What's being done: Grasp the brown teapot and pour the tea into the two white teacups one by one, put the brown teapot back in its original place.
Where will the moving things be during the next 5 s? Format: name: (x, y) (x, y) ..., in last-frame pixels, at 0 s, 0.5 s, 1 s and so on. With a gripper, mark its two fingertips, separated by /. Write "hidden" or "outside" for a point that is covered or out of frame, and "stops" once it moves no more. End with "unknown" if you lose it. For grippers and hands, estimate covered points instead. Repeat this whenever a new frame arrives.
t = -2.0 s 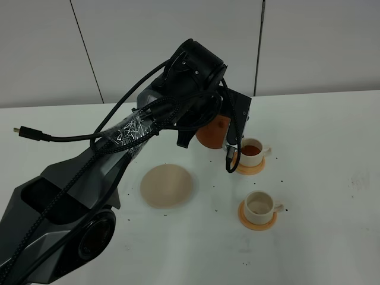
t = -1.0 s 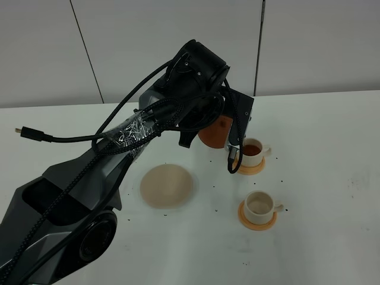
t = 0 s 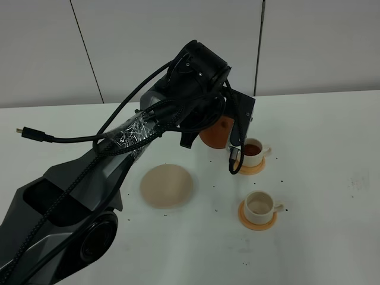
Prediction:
brown teapot: (218, 127) (220, 127) (221, 128) (223, 130) (223, 133) (222, 129) (222, 124) (229, 123) (239, 123) (243, 124) (249, 126)
black robot gripper: (196, 117)/(199, 121) (197, 118)/(200, 122) (198, 119)/(201, 123) (199, 122)/(201, 127) (198, 127)/(200, 131) (197, 125)/(199, 130) (197, 123)/(199, 128) (203, 123)/(205, 128) (211, 123)/(213, 128) (215, 125)/(217, 129) (220, 126)/(223, 131)

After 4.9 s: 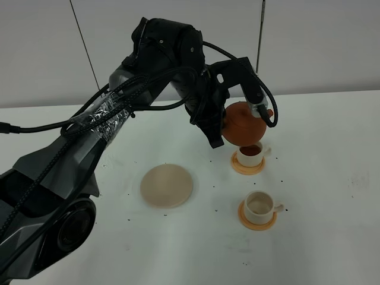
brown teapot: (244, 123) (275, 138) (290, 143) (297, 141) (229, 167) (208, 175) (213, 174) (220, 174) (220, 178) stops
black robot gripper: (216, 124)/(218, 129) (246, 138)/(249, 143) (261, 143)/(263, 148) (266, 141)/(268, 146) (198, 166)/(200, 171) (178, 173)/(180, 178) (183, 171)/(186, 175) (192, 170)/(194, 174) (193, 172)/(194, 177) stops

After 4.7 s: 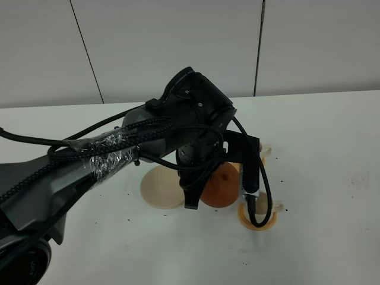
brown teapot: (219, 183) (221, 180) (223, 176) (224, 174) (224, 176) (224, 176) (224, 173) stops
black robot gripper: (194, 175)/(195, 180) (196, 170)/(198, 175) (198, 166)/(200, 171) (200, 163)/(202, 167) (199, 164)/(201, 169) (200, 163)/(202, 168) (201, 160)/(203, 165) (203, 158)/(205, 163) stops

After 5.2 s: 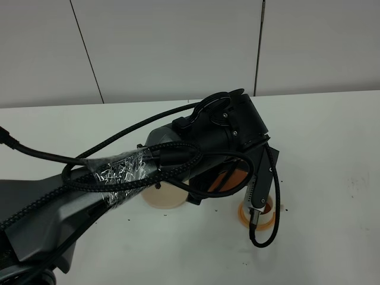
brown teapot: (227, 172) (227, 174) (226, 174) (226, 174) (226, 174) (224, 175) (224, 175) (226, 176) (226, 176) (228, 177) (229, 180)
black robot gripper: (205, 159)/(207, 163) (205, 160)/(207, 164) (205, 160)/(207, 164) (205, 160)/(207, 164) (205, 160)/(206, 164) (204, 160)/(205, 165) (204, 160)/(205, 165) (205, 161)/(207, 166) (205, 161)/(207, 166) (207, 162)/(209, 167) (206, 168)/(208, 173)

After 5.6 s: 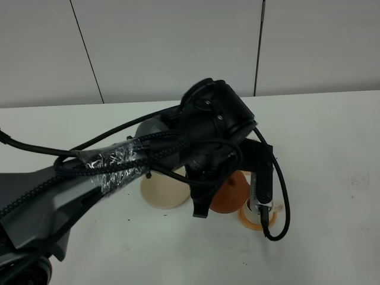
brown teapot: (228, 189) (223, 187) (220, 185) (215, 180) (193, 172) (171, 181) (167, 178) (160, 178) stops
black robot gripper: (202, 182)/(204, 186) (195, 184)/(197, 189) (191, 185)/(193, 190) (186, 180)/(189, 185) (164, 174)/(167, 179) (144, 186)/(148, 190) (140, 184)/(144, 188) (133, 185)/(136, 189) (135, 185)/(138, 189) stops

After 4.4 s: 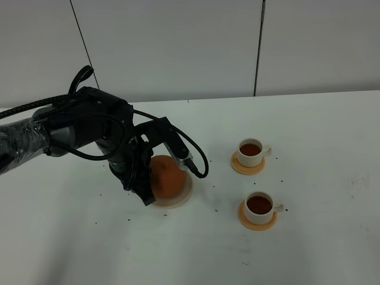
black robot gripper: (135, 185)/(138, 189) (136, 186)/(140, 190) (137, 188)/(141, 192) (138, 189)/(142, 193) (133, 185)/(146, 197) (125, 178)/(143, 189) (101, 155)/(127, 151) outside outside outside outside

